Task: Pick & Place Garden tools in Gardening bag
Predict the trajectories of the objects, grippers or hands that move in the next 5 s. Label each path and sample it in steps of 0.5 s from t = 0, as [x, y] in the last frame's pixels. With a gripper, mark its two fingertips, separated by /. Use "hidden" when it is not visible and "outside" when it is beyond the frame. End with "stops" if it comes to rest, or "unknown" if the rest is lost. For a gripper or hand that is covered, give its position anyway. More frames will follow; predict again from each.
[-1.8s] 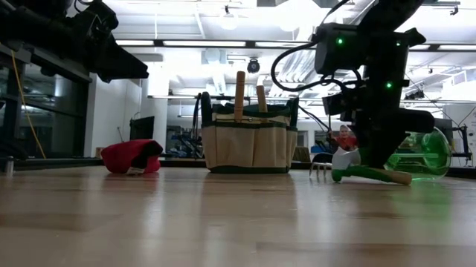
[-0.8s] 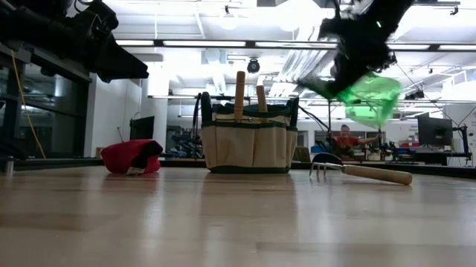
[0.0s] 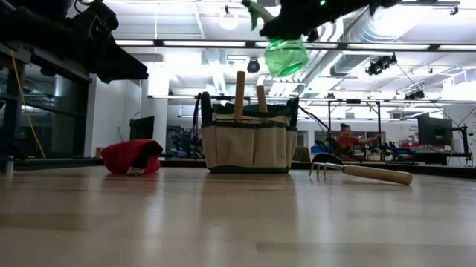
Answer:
green spray bottle: [280, 43] [255, 72] [263, 80] [265, 86] [267, 91] [267, 90] [263, 97] hidden hidden hidden hidden
robot's right gripper: [260, 35]/[265, 38] [240, 60]/[246, 63] [253, 66]/[260, 70] [256, 69]/[262, 74] [257, 83]/[264, 87] [257, 79]/[263, 84] [252, 88]/[258, 92] [253, 90]/[262, 96] [257, 79]/[269, 84] [262, 60]/[268, 63] [254, 63]/[254, 63]

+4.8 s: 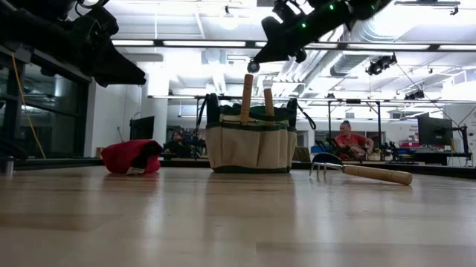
robot's right gripper: [256, 61]/[256, 61] [243, 78]/[243, 78] [234, 92]/[234, 92] [251, 105]/[251, 105] [268, 110]/[268, 110] [256, 102]/[256, 102] [268, 107]/[268, 107] [275, 119]/[275, 119] [267, 107]/[267, 107] [234, 77]/[234, 77] [228, 86]/[230, 84]

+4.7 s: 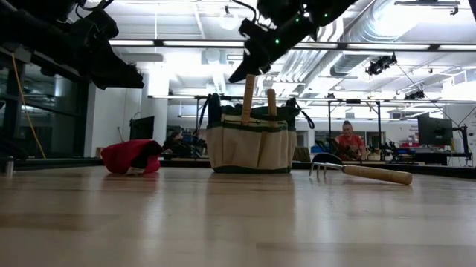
beige and green gardening bag: [251, 137] [251, 137] [251, 137] [254, 137] [257, 138] [258, 138] [259, 138] [263, 138] stops
robot's left gripper: [144, 85]/[142, 79] [144, 85]/[143, 80] [144, 85]/[142, 80] [143, 86]/[142, 81] [143, 87]/[141, 82] [142, 88]/[141, 83] [142, 88]/[140, 82] [142, 88]/[140, 82] [142, 88]/[140, 82] [142, 88]/[141, 82] [146, 102]/[142, 102]
robot's right gripper: [230, 80]/[231, 81] [229, 90]/[233, 87] [236, 110]/[236, 98] [235, 121]/[233, 108] [238, 115]/[237, 107] [252, 113]/[252, 105] [256, 105]/[256, 97] [263, 112]/[262, 102] [264, 112]/[262, 98] [265, 81]/[269, 68] [284, 66]/[288, 64]

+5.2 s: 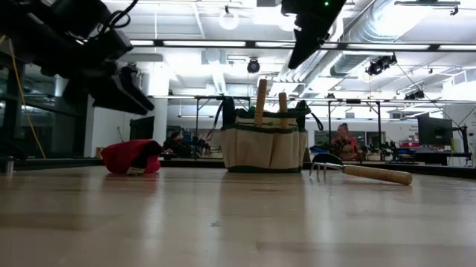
red and black gardening gloves: [132, 156] [132, 156] [132, 156] [132, 154] [160, 133] [188, 106] [221, 49] [233, 66] [244, 83] [254, 98] [258, 108]
robot's left gripper: [154, 108]/[148, 112] [162, 133]/[146, 143] [148, 140]/[127, 147] [148, 161]/[128, 170] [147, 168]/[145, 169] [207, 94]/[207, 95] [231, 36]/[232, 36] [261, 47]/[262, 47] [258, 70]/[259, 69] [258, 86]/[259, 85] [256, 97]/[263, 91]
robot's right gripper: [291, 68]/[293, 68] [297, 71]/[299, 71] [300, 72]/[301, 72] [302, 72]/[303, 73] [303, 72]/[305, 74] [303, 72]/[304, 74] [297, 70]/[300, 72] [299, 72]/[305, 70] [302, 71]/[310, 67] stops

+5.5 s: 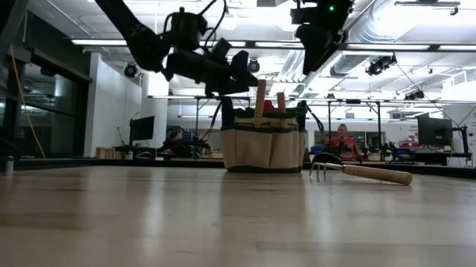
beige and green gardening bag: [264, 138] [264, 138] [264, 138] [264, 138] [264, 138] [264, 138] [264, 137] [273, 135] [279, 133] [274, 133] [267, 133]
robot's left gripper: [248, 89]/[259, 84] [228, 83]/[236, 83] [220, 90]/[226, 89] stops
robot's right gripper: [306, 74]/[314, 71] [300, 87]/[303, 83] [311, 112]/[311, 96] [298, 115]/[297, 99] [295, 121]/[293, 110] [296, 114]/[295, 108] [293, 104]/[293, 104] [292, 72]/[292, 72] [293, 69]/[293, 69] [281, 63]/[281, 63] [254, 60]/[254, 60]

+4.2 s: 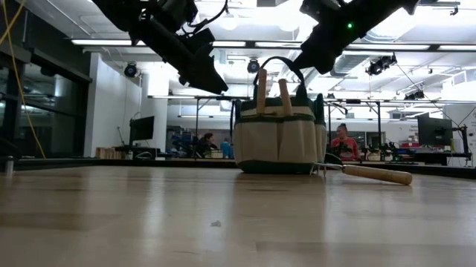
beige and green gardening bag: [279, 133] [271, 133] [264, 133] [245, 133] [219, 132] [207, 132] [205, 133] [211, 134] [222, 136] stops
robot's left gripper: [220, 93]/[226, 90] [221, 91]/[227, 88] [215, 92]/[222, 90] [204, 80]/[212, 79] [192, 77]/[200, 78] [184, 67]/[193, 67] [182, 68]/[191, 68] [180, 64]/[189, 64] [180, 65]/[189, 65] [180, 68]/[188, 68] [178, 69]/[187, 69]
robot's right gripper: [291, 67]/[291, 67] [272, 62]/[272, 62] [245, 56]/[245, 56] [210, 55]/[211, 55] [183, 57]/[183, 57] [186, 59]/[186, 59] [194, 70]/[194, 70] [205, 79]/[205, 79] [223, 87]/[223, 87] [224, 89]/[226, 90] [215, 83]/[228, 84]

